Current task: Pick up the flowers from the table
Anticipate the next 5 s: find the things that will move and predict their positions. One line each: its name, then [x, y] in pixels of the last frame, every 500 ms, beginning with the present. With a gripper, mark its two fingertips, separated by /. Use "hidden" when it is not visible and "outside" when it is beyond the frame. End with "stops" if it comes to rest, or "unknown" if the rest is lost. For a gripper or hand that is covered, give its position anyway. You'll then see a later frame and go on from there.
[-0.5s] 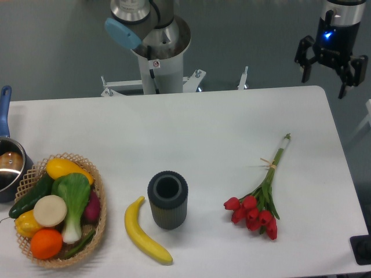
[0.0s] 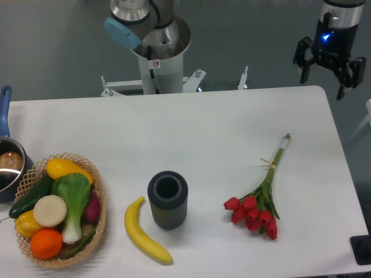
gripper: [338, 98]/[305, 83] [326, 107]/[293, 92] [299, 158]/[267, 144] [297, 173]/[265, 161] [289, 186]/[259, 173] [284, 185]/[256, 171] [276, 185]/[259, 176] [274, 185]/[262, 179] [272, 184]/[265, 181] [276, 185]/[269, 182] [279, 185]/[270, 182]

